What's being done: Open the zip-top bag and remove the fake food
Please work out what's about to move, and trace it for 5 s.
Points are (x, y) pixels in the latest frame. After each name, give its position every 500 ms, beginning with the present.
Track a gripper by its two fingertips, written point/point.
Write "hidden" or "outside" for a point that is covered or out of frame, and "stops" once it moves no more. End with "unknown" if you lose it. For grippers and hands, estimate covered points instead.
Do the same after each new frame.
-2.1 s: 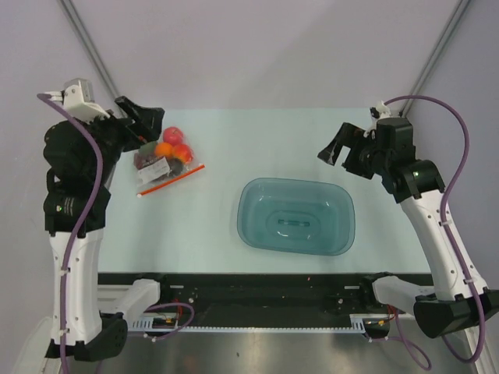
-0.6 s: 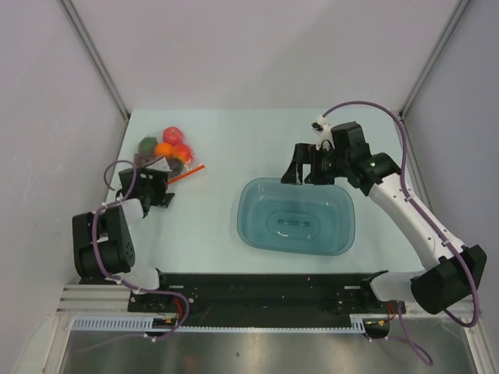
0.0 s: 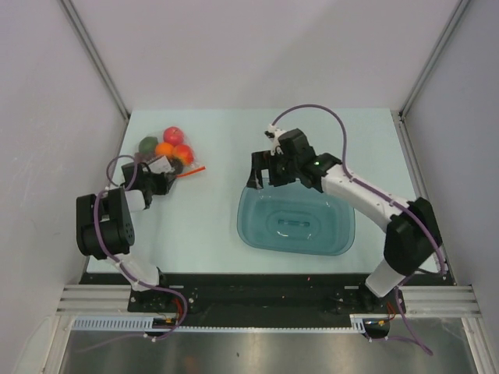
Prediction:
clear zip-top bag with orange zipper: (166, 161) (172, 161) (179, 162) (183, 162) (187, 161) (187, 161) (188, 161) (195, 163) (201, 162) stops
dark round fake fruit: (175, 166) (179, 165) (188, 167) (192, 165) (197, 159) (197, 158) (199, 157) (206, 163) hidden hidden hidden
red-orange fake peach: (182, 154) (187, 154) (195, 155) (200, 152) (204, 146) (204, 146) (205, 145) (208, 148) stops
bunch of purple fake grapes: (150, 164) (157, 167) (166, 170) (172, 171) (176, 172) (177, 172) (178, 172) (190, 175) hidden hidden hidden
fake orange: (164, 150) (169, 154) (177, 157) (183, 157) (189, 155) (189, 154) (192, 154) (196, 158) stops
green fake fruit: (148, 146) (154, 148) (162, 152) (167, 154) (172, 154) (173, 154) (174, 155) (178, 164) (180, 170) stops
red fake apple: (173, 136) (179, 138) (187, 142) (190, 141) (192, 139) (193, 139) (194, 140) (194, 147) (194, 151) stops
robot's left gripper: (175, 176)/(175, 176) (181, 177)/(181, 177) (187, 179)/(187, 179) (176, 187)/(187, 173) (171, 208)/(178, 194) (171, 197)/(177, 185) (181, 188)/(182, 185) (193, 183)/(193, 183) (195, 178)/(195, 178) stops
robot's right gripper: (248, 185)/(270, 180) (203, 160)/(224, 161) (200, 168)/(210, 174) (210, 154)/(210, 154) (213, 151)/(213, 151) (213, 150)/(213, 150) (213, 150)/(213, 150) (213, 154)/(226, 167) (192, 185)/(202, 192) (192, 186)/(196, 191) (192, 187)/(197, 192)

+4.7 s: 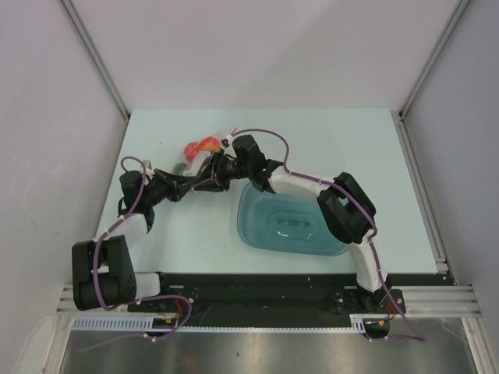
robot's left gripper: (198, 178)/(198, 178) (198, 178)/(198, 178) (198, 178)/(198, 178) (198, 178)/(198, 178) (198, 179)/(198, 179) (199, 179)/(199, 179) (199, 179)/(199, 179) (199, 182)/(199, 182) (197, 186)/(198, 173) (199, 193)/(200, 182) (203, 182)/(203, 182)

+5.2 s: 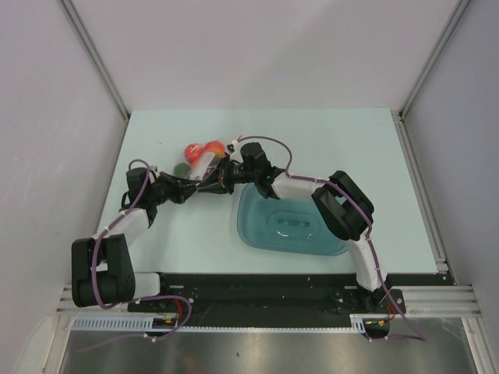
robot's left gripper: (203, 182)/(203, 182) (203, 186)/(203, 186) (201, 188)/(201, 188) (199, 189)/(199, 189) (197, 188)/(197, 188) (198, 188)/(198, 188) (198, 189)/(198, 189) (196, 191)/(197, 190) (200, 165)/(210, 165) (207, 165)/(219, 168) (208, 170)/(208, 170)
robot's right gripper: (198, 189)/(198, 189) (205, 187)/(206, 187) (231, 165)/(232, 166) (245, 143)/(245, 144) (251, 143)/(261, 153) (229, 166)/(235, 170) (227, 169)/(232, 173) (227, 168)/(227, 168) (223, 165)/(223, 165) stops

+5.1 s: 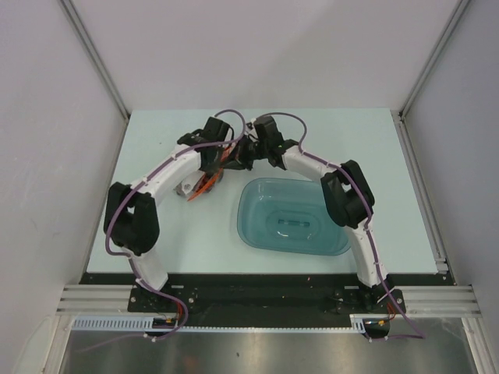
clear zip-top bag with orange zipper: (201, 170) (196, 170) (191, 170) (190, 170) (189, 171) (188, 175) (187, 178) (187, 178) (187, 178) (189, 180) (190, 183)
dark round fake fruit: (214, 174) (209, 172) (203, 169) (202, 169) (203, 170) (205, 173) (207, 169) (216, 173) (237, 184) (260, 213) (263, 217)
red-orange fake peach: (218, 155) (211, 155) (204, 154) (202, 154) (201, 155) hidden hidden (195, 166) (193, 167) (195, 170) (197, 174)
bunch of purple fake grapes: (193, 185) (190, 185) (188, 185) (188, 185) (189, 185) (186, 191) (184, 194) stops
fake orange: hidden hidden (191, 167) (190, 167) (190, 167) (181, 171) (176, 174) (175, 175) stops
green fake fruit: hidden hidden (170, 174) (170, 174) (169, 174) (165, 182) (163, 187) stops
robot's left gripper: (206, 169)/(206, 169) (175, 165)/(175, 165) (184, 160)/(184, 160) (192, 162)/(192, 162) (193, 160)/(193, 160) (198, 165)/(198, 165) (198, 167)/(198, 167) (192, 170)/(192, 170) (189, 171)/(189, 171) (188, 175)/(188, 175) (187, 177)/(187, 177)
robot's right gripper: (220, 167)/(220, 167) (209, 168)/(209, 168) (210, 167)/(217, 171) (205, 156)/(211, 157) (203, 171)/(209, 171) (197, 169)/(213, 170) (196, 175)/(209, 176) (198, 172)/(209, 173) (219, 176)/(231, 176) (257, 217)/(269, 215) (251, 222)/(273, 216)

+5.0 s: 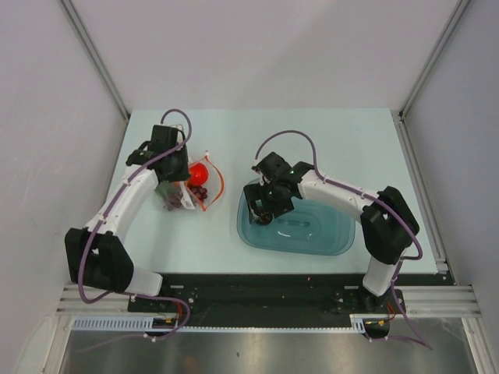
clear zip-top bag with orange zipper: (190, 183) (190, 184) (190, 185) (188, 185) (183, 188) (180, 189) stops
red-orange fake peach: (197, 174) (197, 175) (197, 177) (196, 177) (193, 177) hidden hidden (202, 186) (253, 190) (286, 203) (284, 207)
bunch of purple fake grapes: (186, 197) (186, 198) (186, 199) (186, 199) (184, 202) (183, 203) stops
fake orange: (175, 178) (175, 179) (175, 180) (174, 182) (170, 186) (165, 190) stops
green fake fruit: (164, 189) (164, 189) (164, 190) (163, 193) (159, 200) (156, 206) stops
robot's left gripper: (187, 177)/(187, 177) (186, 176)/(186, 176) (188, 176)/(188, 176) (190, 179)/(190, 179) (190, 182)/(190, 182) (190, 182)/(190, 182) (189, 182)/(189, 182) (181, 184)/(181, 184) (172, 183)/(172, 183) (177, 186)/(177, 186) (179, 186)/(179, 186)
robot's right gripper: (251, 222)/(273, 216) (217, 185)/(231, 182) (198, 181)/(212, 183) (190, 182)/(209, 187) (183, 173)/(201, 179) (170, 173)/(188, 179) (173, 176)/(186, 181) (190, 182)/(204, 185) (247, 183)/(263, 183) (278, 200)/(295, 199) (273, 204)/(297, 203)

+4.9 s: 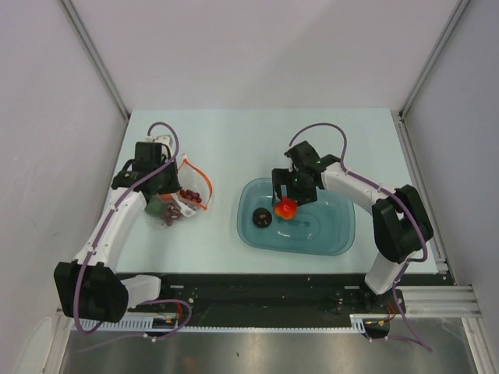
red-orange fake peach: (285, 207) (274, 202) (281, 201) stops
bunch of purple fake grapes: (180, 206) (180, 206) (180, 206) (179, 207) (177, 208) (172, 208) (178, 193) (195, 187) (264, 208) (305, 225) (308, 224)
robot's left gripper: (179, 186)/(179, 186) (180, 188)/(180, 188) (179, 188)/(179, 188) (180, 188)/(180, 188) (183, 187)/(183, 187) (180, 194)/(180, 194) (167, 192)/(167, 192) (162, 193)/(162, 193) (167, 191)/(167, 191) (174, 192)/(174, 192) (177, 193)/(177, 193)
robot's right gripper: (274, 204)/(297, 204) (249, 197)/(270, 196) (186, 175)/(201, 175) (185, 200)/(196, 200) (182, 206)/(196, 206) (185, 203)/(185, 203) (184, 189)/(184, 189) (199, 173)/(199, 173) (282, 186)/(282, 186) (307, 219)/(312, 219) (293, 215)/(318, 219)

